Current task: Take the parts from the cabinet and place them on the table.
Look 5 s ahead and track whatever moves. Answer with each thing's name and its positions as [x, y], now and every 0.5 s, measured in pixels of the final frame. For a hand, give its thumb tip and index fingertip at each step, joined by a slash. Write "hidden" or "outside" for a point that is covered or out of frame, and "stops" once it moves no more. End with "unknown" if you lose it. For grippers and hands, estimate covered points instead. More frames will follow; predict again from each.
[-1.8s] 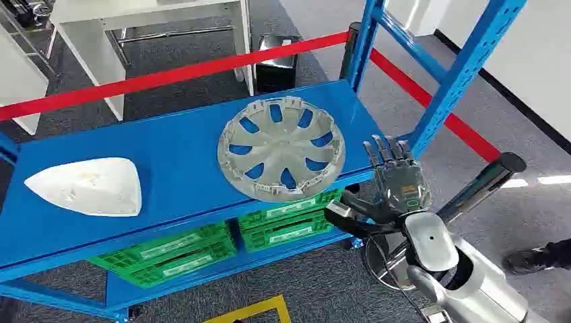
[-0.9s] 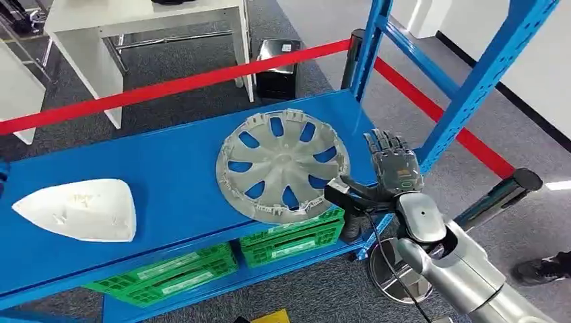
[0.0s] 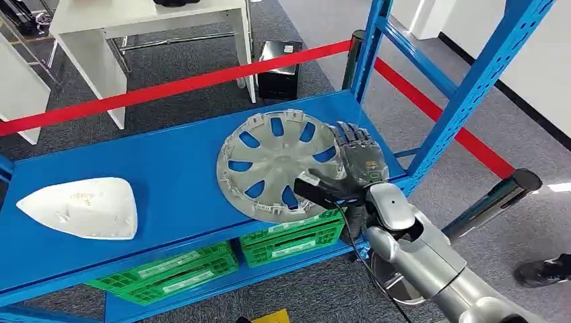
gray plastic hubcap: [283, 166] [283, 166] [283, 166] [283, 166] [281, 167] [281, 168] [282, 169] [281, 171] [282, 173] [291, 171] [317, 160]
five-fingered robot hand: [310, 170]/[331, 128] [277, 186]/[294, 138] [271, 206]/[276, 161] [274, 221]/[276, 185] [277, 222]/[276, 189] [279, 221]/[276, 190] [281, 219]/[277, 191] [282, 218]/[277, 192] [284, 217]/[280, 194] [287, 213]/[284, 195] [303, 194]/[304, 182]

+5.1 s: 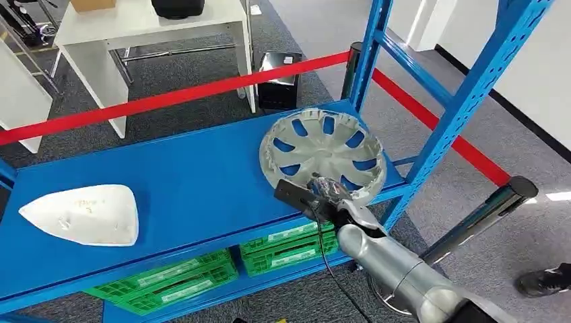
gray plastic hubcap: [323, 158] [327, 141] [308, 137] [285, 135] [229, 175] [206, 217] [188, 247] [178, 262] [176, 267] stops
five-fingered robot hand: [307, 190]/[309, 179] [313, 166]/[318, 150] [304, 152]/[302, 132] [291, 140]/[282, 118] [267, 147]/[258, 112] [248, 160]/[238, 118] [230, 186]/[215, 141] [223, 200]/[205, 151] [221, 204]/[202, 155] stops

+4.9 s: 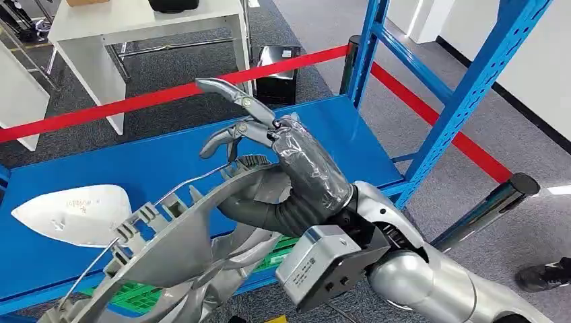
gray plastic hubcap: [174, 268] [177, 269] [181, 269] [185, 269] [189, 269] [191, 271] [199, 263] [204, 266] stops
five-fingered robot hand: [219, 206]/[201, 156] [217, 211]/[197, 162] [218, 211]/[198, 163] [219, 212]/[199, 164] [220, 212]/[200, 164] [215, 212]/[194, 165] [219, 212]/[199, 165] [217, 213]/[196, 167] stops

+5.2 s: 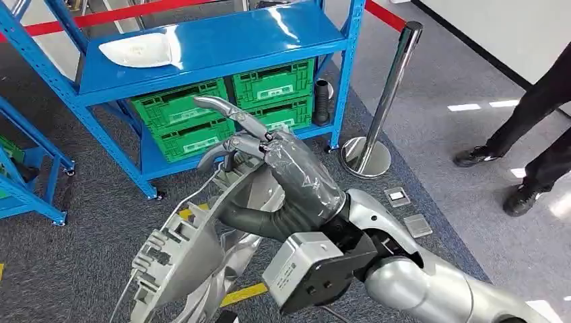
gray plastic hubcap: [204, 269] [203, 270] [203, 272] [203, 273] [201, 275] [200, 275] [198, 275] [199, 276] [199, 277] [198, 277] [191, 275]
five-fingered robot hand: [219, 215]/[198, 170] [213, 217]/[190, 172] [218, 220]/[195, 175] [215, 222]/[191, 179] [215, 224]/[192, 181] [212, 225]/[188, 182] [216, 223]/[193, 181] [210, 224]/[185, 183] [208, 226]/[183, 183] [209, 226]/[184, 183] [214, 227]/[192, 181]

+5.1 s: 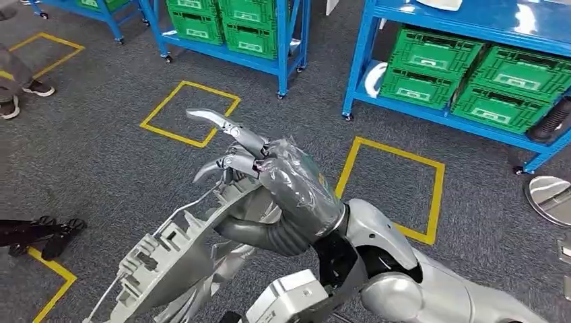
five-fingered robot hand: [216, 227]/[194, 181] [211, 226]/[187, 182] [212, 226]/[189, 183] [212, 227]/[188, 184] [215, 227]/[191, 184] [213, 226]/[188, 184] [216, 225]/[193, 182] [210, 229]/[185, 186] [209, 229]/[184, 185] [206, 230]/[180, 186] [206, 230]/[180, 187]

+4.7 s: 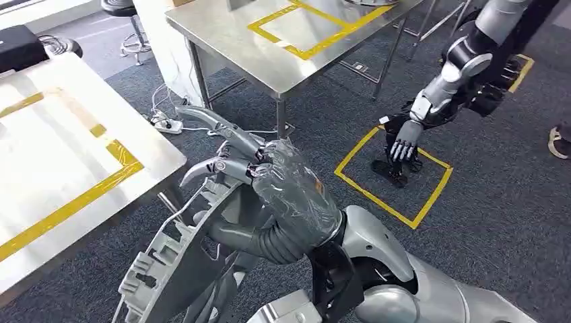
gray plastic hubcap: [196, 278] [194, 280] [191, 279] [189, 279] [190, 280] [192, 279] [194, 278] [194, 273] [194, 272] [193, 271] [192, 253]
five-fingered robot hand: [207, 229]/[181, 186] [206, 231]/[179, 188] [208, 230]/[182, 188] [206, 230]/[180, 188] [205, 231]/[178, 187] [207, 230]/[180, 186] [209, 229]/[182, 185] [209, 223]/[181, 179] [210, 221]/[182, 178] [208, 220]/[181, 177] [212, 199]/[187, 154]

